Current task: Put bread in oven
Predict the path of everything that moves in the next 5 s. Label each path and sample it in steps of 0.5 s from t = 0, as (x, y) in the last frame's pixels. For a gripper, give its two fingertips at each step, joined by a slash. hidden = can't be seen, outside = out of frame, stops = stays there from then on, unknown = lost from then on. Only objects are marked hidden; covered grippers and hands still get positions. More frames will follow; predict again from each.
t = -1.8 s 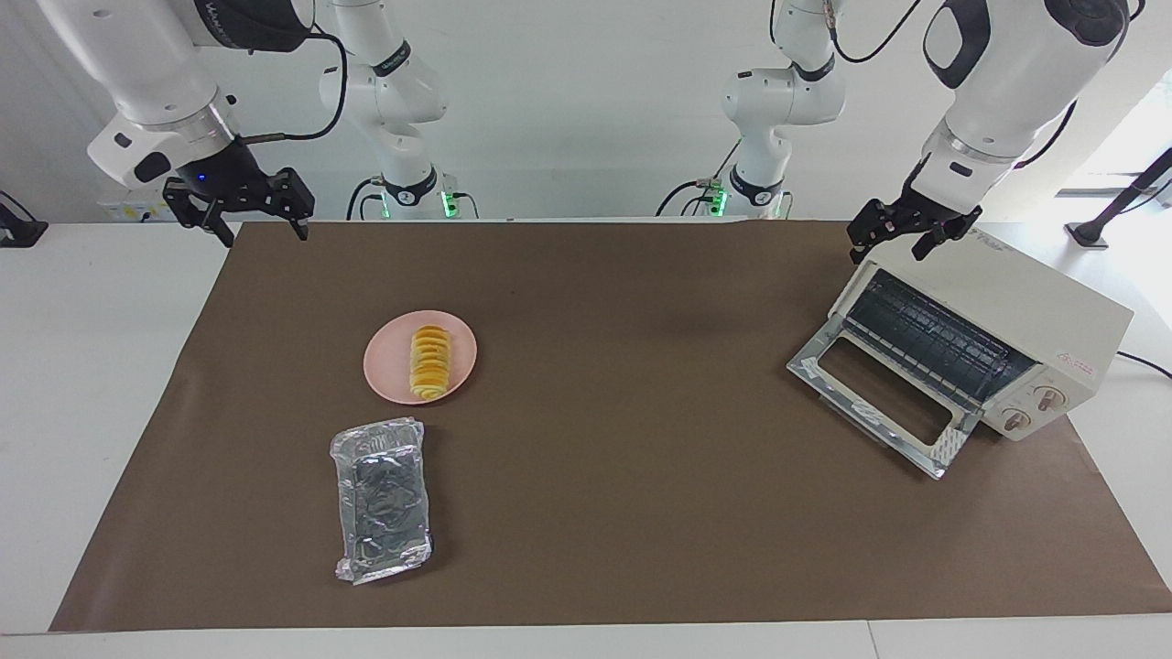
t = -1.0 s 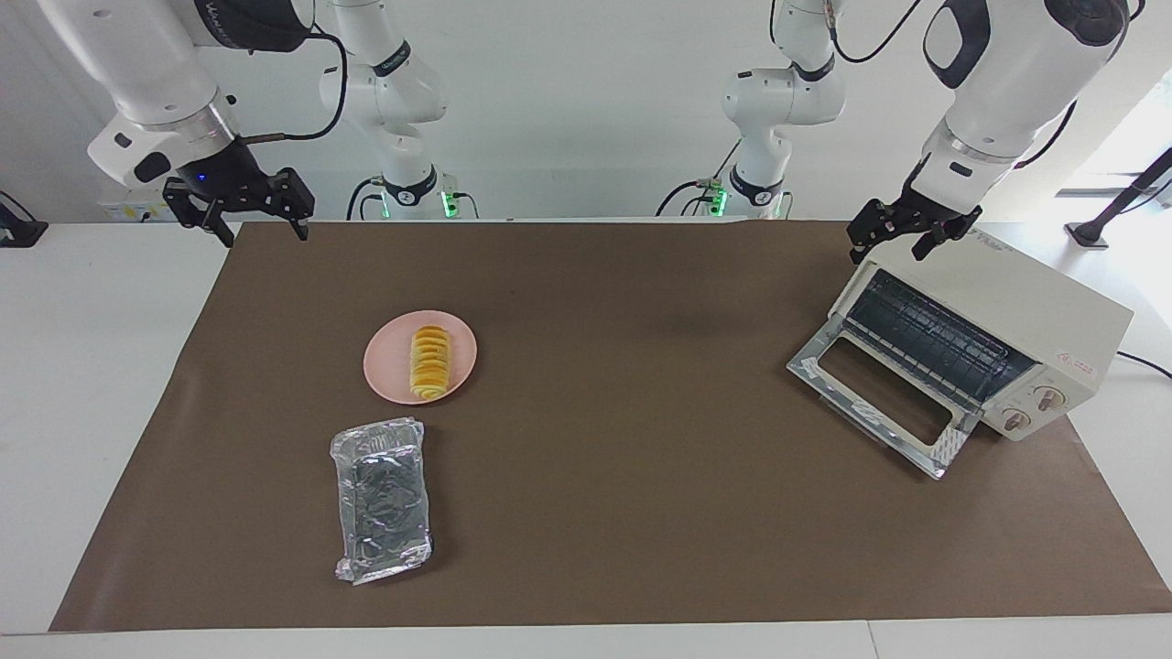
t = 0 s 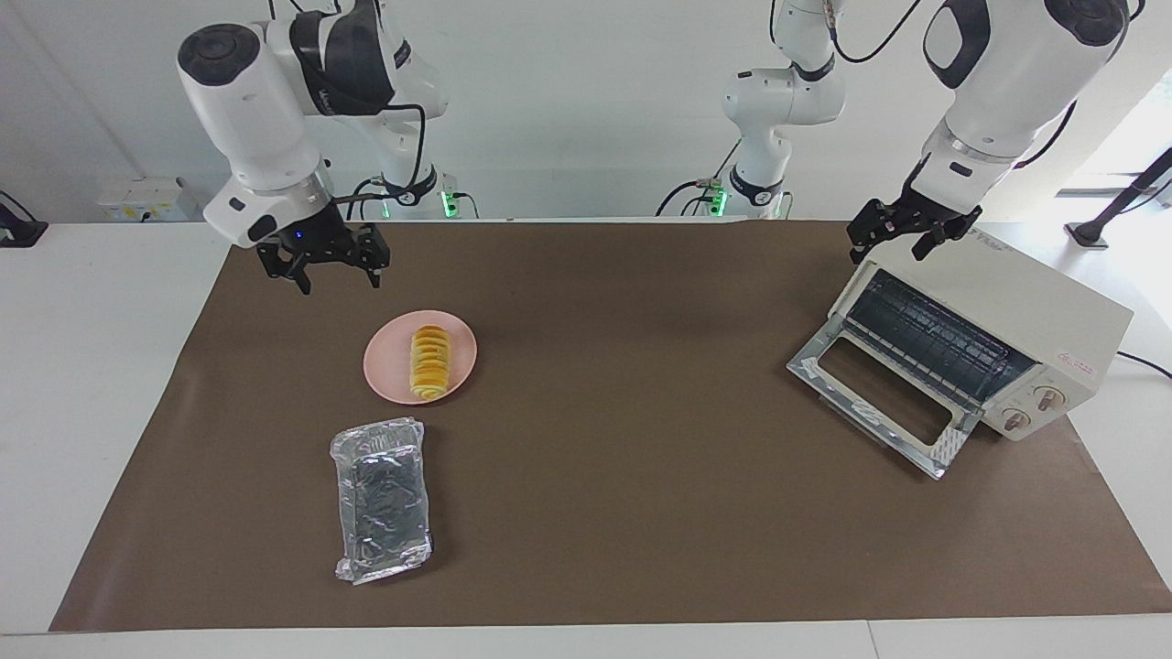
yellow ridged bread: (430, 361) (430, 361) (430, 361) (430, 361) (430, 362) (429, 359) (415, 352) (400, 381) (388, 419) (375, 457) (373, 484)
robot's right gripper: (310, 290)/(374, 284) (368, 364)/(425, 355) (397, 393)/(450, 382) (404, 403)/(452, 387) (417, 400)/(439, 392) (423, 394)/(430, 391) (403, 384)/(410, 381) (375, 408)/(384, 405) (371, 460)/(380, 457) (346, 499)/(355, 495) (354, 527)/(363, 522)

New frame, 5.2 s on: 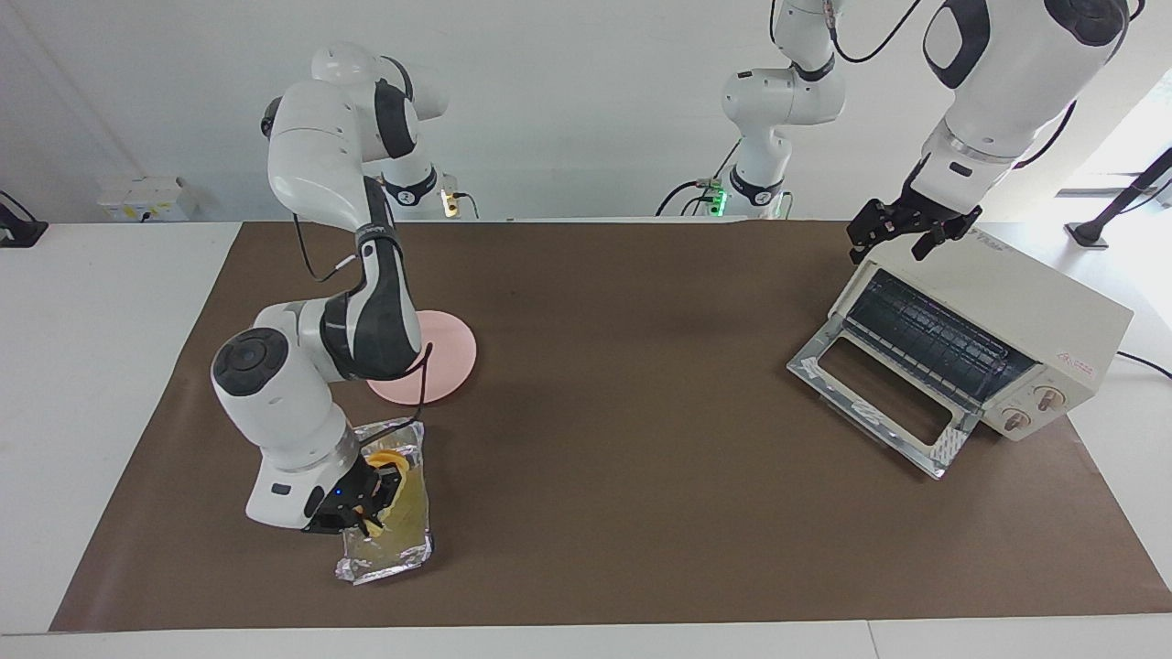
yellow ridged bread: (379, 492) (385, 511) (390, 511) (390, 511) (390, 511) (383, 511) (391, 492) (456, 452) (561, 414) (629, 391) (644, 387)
aluminium foil tray: (383, 500) (381, 498) (383, 498) (383, 498) (383, 498) (374, 498) (383, 481) (452, 439) (559, 399) (630, 377) (645, 374)
robot's right gripper: (366, 530)/(374, 525) (364, 536)/(397, 516) (327, 540)/(388, 506) (310, 551)/(371, 518) (307, 542)/(353, 519) (332, 524)/(337, 522) (343, 511)/(344, 511) (397, 455)/(398, 455) (530, 406)/(531, 406) (598, 390)/(599, 390) (609, 386)/(611, 385)

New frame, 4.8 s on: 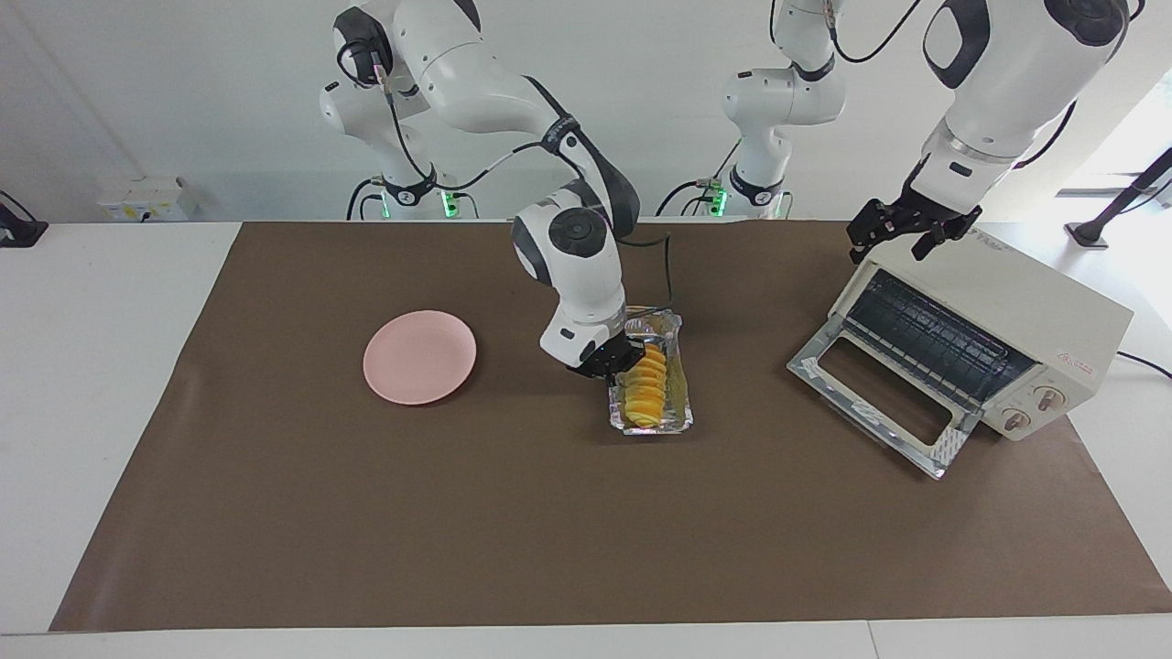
yellow ridged bread: (646, 384) (641, 390) (641, 390) (641, 390) (641, 390) (641, 390) (641, 390) (643, 390) (705, 398) (779, 395) (859, 386)
aluminium foil tray: (648, 372) (641, 377) (641, 377) (641, 377) (641, 377) (641, 377) (641, 377) (643, 378) (705, 387) (777, 383) (852, 372)
robot's left gripper: (859, 260)/(917, 255) (859, 260)/(917, 255) (840, 259)/(899, 257) (732, 273)/(792, 274) (607, 341)/(662, 338) (579, 362)/(629, 356) (577, 367)/(616, 363) (591, 367)/(601, 366) (635, 375)/(636, 374) (755, 388)/(756, 387) (815, 383)/(816, 382)
robot's right gripper: (610, 384)/(611, 384) (600, 386)/(624, 382) (551, 380)/(605, 376) (444, 362)/(504, 357) (305, 336)/(371, 327) (243, 265)/(312, 256) (234, 226)/(303, 218) stops

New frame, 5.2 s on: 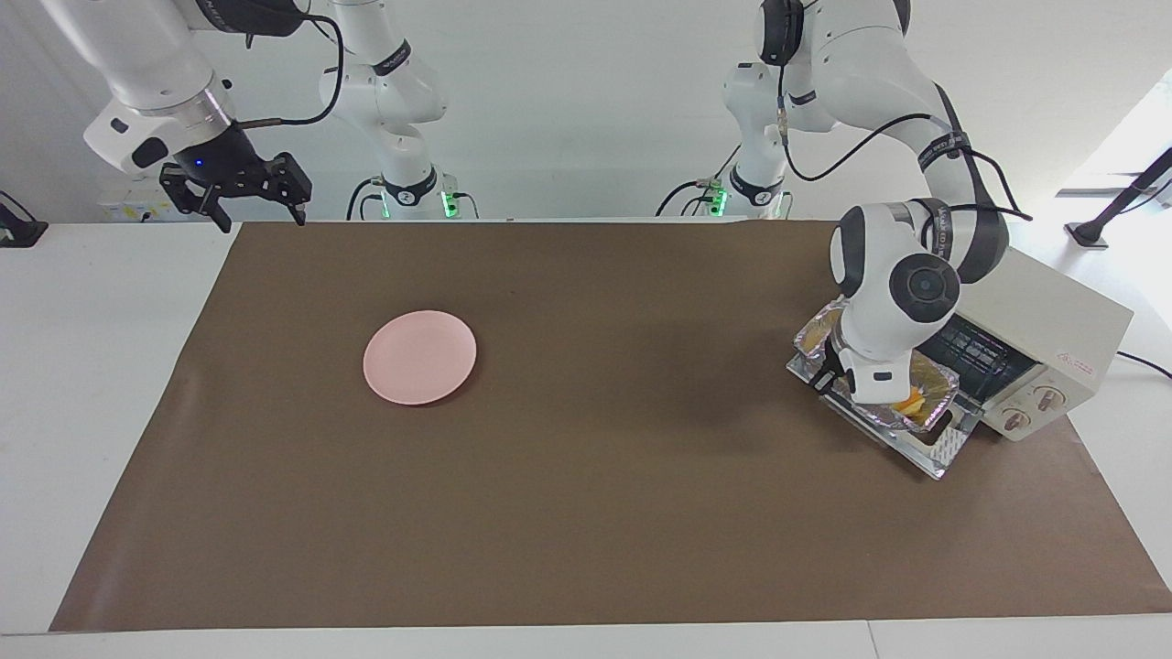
yellow ridged bread: (885, 383) (910, 369) (935, 360) (952, 355) (950, 353) stops
aluminium foil tray: (877, 368) (904, 356) (928, 348) (945, 344) stops
robot's left gripper: (827, 376)/(828, 375) (858, 356)/(859, 355) (884, 349)/(885, 348) (900, 347)/(901, 346) (898, 353)/(915, 335) (896, 357)/(933, 323) (902, 338)/(947, 312) (940, 305)/(991, 286) (935, 280)/(988, 264) (898, 281)/(954, 269) (882, 277)/(940, 268)

